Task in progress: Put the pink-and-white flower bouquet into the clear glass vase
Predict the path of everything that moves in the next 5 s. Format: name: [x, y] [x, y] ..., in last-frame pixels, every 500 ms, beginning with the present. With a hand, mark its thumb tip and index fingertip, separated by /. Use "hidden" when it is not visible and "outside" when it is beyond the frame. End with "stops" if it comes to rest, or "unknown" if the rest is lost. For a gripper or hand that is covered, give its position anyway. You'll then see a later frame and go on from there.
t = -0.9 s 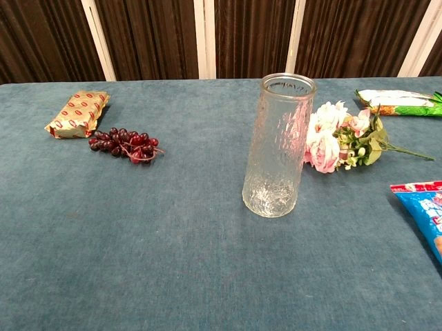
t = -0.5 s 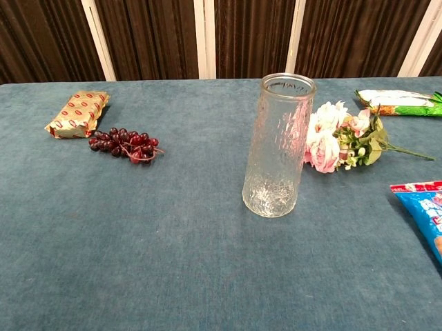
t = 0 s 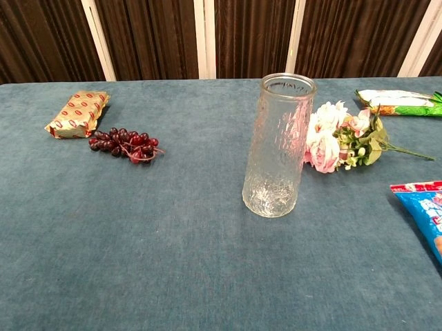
pink-and-white flower bouquet: [347, 137] [347, 137] [346, 136] [345, 135] [344, 134] [346, 135] [348, 125] [356, 40] [343, 14] [320, 15] [302, 25]
five-fingered robot hand: outside outside outside [361, 163]/[345, 106] [337, 159]/[327, 105] [338, 160]/[332, 109] [329, 138]/[338, 97] [340, 47]/[349, 12] outside outside outside

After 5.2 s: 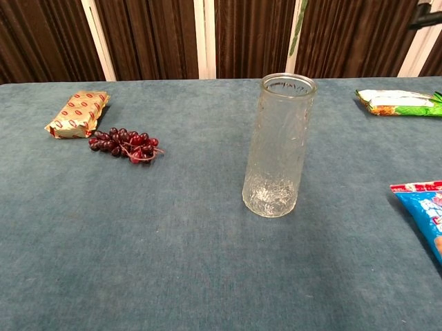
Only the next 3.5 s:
pink-and-white flower bouquet: [298, 26] [325, 40] [333, 31] [327, 43] [306, 52] [288, 55] stops

